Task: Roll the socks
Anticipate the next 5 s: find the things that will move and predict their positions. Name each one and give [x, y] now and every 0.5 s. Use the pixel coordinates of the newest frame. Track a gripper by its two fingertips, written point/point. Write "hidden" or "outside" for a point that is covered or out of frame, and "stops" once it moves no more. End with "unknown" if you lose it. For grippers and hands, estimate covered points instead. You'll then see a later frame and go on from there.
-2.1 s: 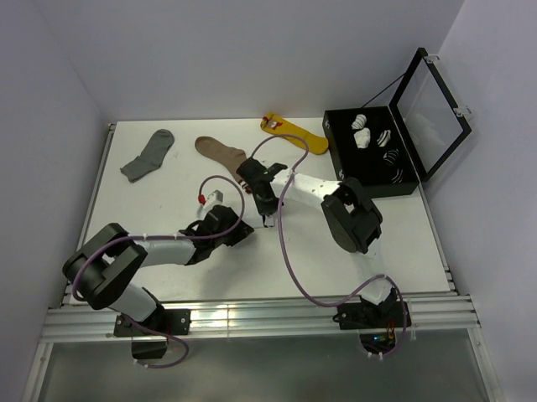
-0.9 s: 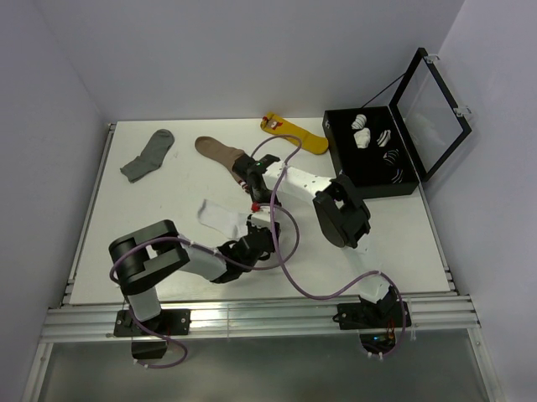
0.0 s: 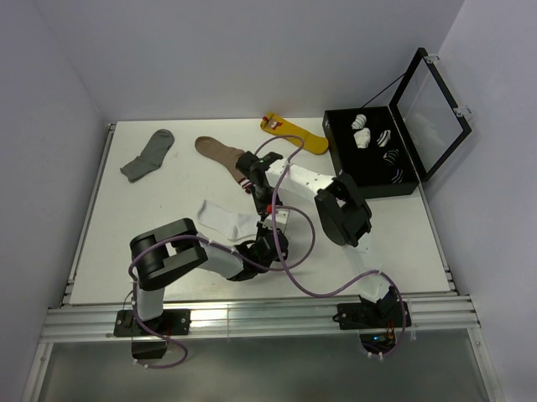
white sock: [233, 220] [231, 218] [225, 209] [224, 205] [225, 205] [225, 205] [231, 203] [237, 205] stops
robot's left gripper: [272, 227]/[278, 229] [271, 228]/[271, 228] [254, 221]/[254, 221] [253, 222]/[253, 222] [255, 220]/[255, 220] [255, 219]/[255, 219] [248, 222]/[254, 220] [254, 219]/[269, 220] [267, 221]/[277, 223] [270, 221]/[280, 224] [273, 221]/[273, 221]
robot's right gripper: [270, 219]/[270, 219] [269, 220]/[269, 220] [262, 207]/[266, 207] [263, 210]/[269, 212] [258, 213]/[265, 215] [256, 214]/[258, 214] [264, 210]/[264, 210] [271, 215]/[271, 215] stops

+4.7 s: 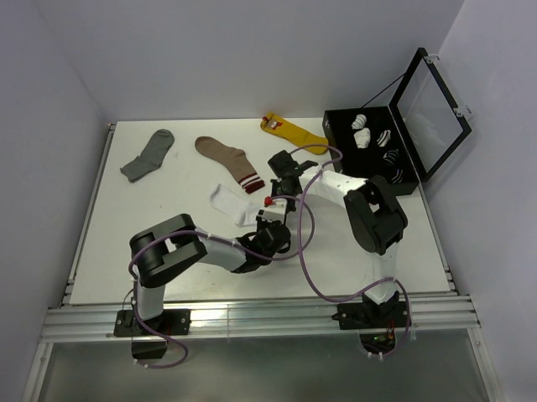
robot's left gripper: [270, 221]/[279, 223] [269, 221]/[269, 221] [262, 217]/[262, 217] [257, 219]/[257, 219] [255, 220]/[255, 220] [256, 220]/[256, 220] [256, 220]/[256, 220] [257, 219]/[257, 219] [257, 219]/[257, 219] [257, 219]/[257, 219] [249, 220]/[253, 216]
robot's right gripper: [273, 217]/[273, 217] [268, 216]/[268, 216] [261, 205]/[269, 208] [261, 203]/[268, 207] [257, 207]/[263, 211] [254, 209]/[258, 212] [254, 210]/[260, 214] [255, 207]/[261, 210] [259, 207]/[259, 207] stops

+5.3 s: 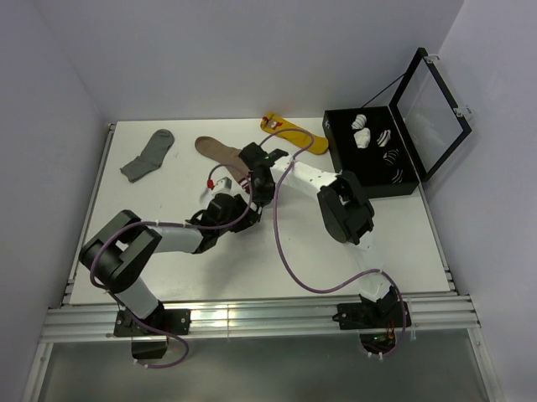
robot's right gripper: [261, 206]/[261, 206] [261, 206]/[261, 206] [260, 207]/[263, 207] [262, 210]/[268, 213] [256, 204]/[262, 208] [261, 204]/[266, 207] [257, 196]/[264, 198] [256, 206]/[264, 208] [260, 206]/[260, 206] [266, 209]/[266, 209] [265, 209]/[265, 209]

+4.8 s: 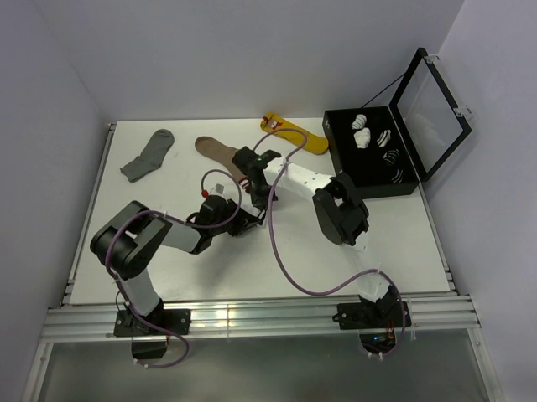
robot's left gripper: [257, 222]/[259, 221] [252, 226]/[258, 223] [249, 219]/[259, 219] [255, 216]/[266, 219] [256, 224]/[268, 229] [264, 221]/[276, 227] [260, 221]/[271, 226] [256, 221]/[267, 225] stops

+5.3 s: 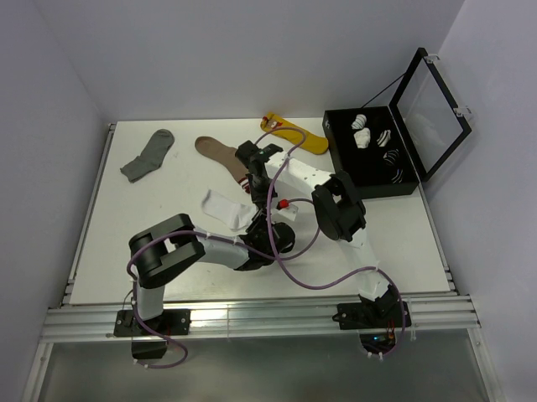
white sock: [231, 209] [231, 209] [231, 209] [229, 211] [227, 213] [225, 215] [218, 218] [212, 223] [211, 223] [211, 223] [219, 222]
robot's left gripper: [257, 218]/[266, 223] [258, 215]/[267, 220] [257, 215]/[265, 220] [259, 218]/[260, 218] [255, 223]/[256, 223] [251, 224]/[252, 225] [238, 225]/[239, 225] [232, 232]/[233, 232] [233, 233]/[233, 232] [231, 235]/[234, 231] [222, 227]/[226, 224]
robot's right gripper: [262, 209]/[262, 209] [262, 210]/[262, 210] [262, 210]/[262, 210] [261, 210]/[261, 210] [248, 211]/[260, 210] [243, 189]/[260, 191] [252, 205]/[265, 208] [238, 216]/[249, 219] [231, 226]/[239, 229] [235, 229]/[235, 229] [243, 223]/[243, 223]

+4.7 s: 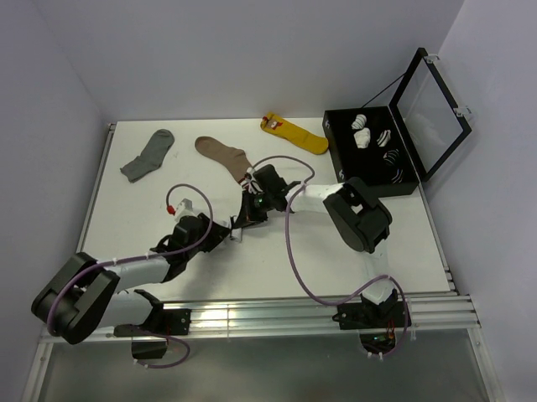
white sock: [212, 223] [226, 220] [243, 214] [246, 214] [246, 214] [246, 214] [244, 214] [238, 215] stops
robot's left gripper: [224, 234]/[229, 230] [227, 224]/[229, 223] [234, 220]/[240, 218] [259, 219]/[271, 219] [263, 220]/[278, 220] [264, 220]/[277, 221] [269, 222]/[269, 222] [255, 226]/[255, 226] stops
robot's right gripper: [237, 227]/[237, 227] [249, 220]/[249, 220] [267, 213]/[267, 213] [269, 214]/[269, 214] [269, 214]/[269, 214] [269, 214]/[269, 214] [268, 214]/[268, 214] [258, 206]/[271, 208] [257, 213]/[267, 217] [253, 218]/[261, 223] [255, 220]/[255, 220]

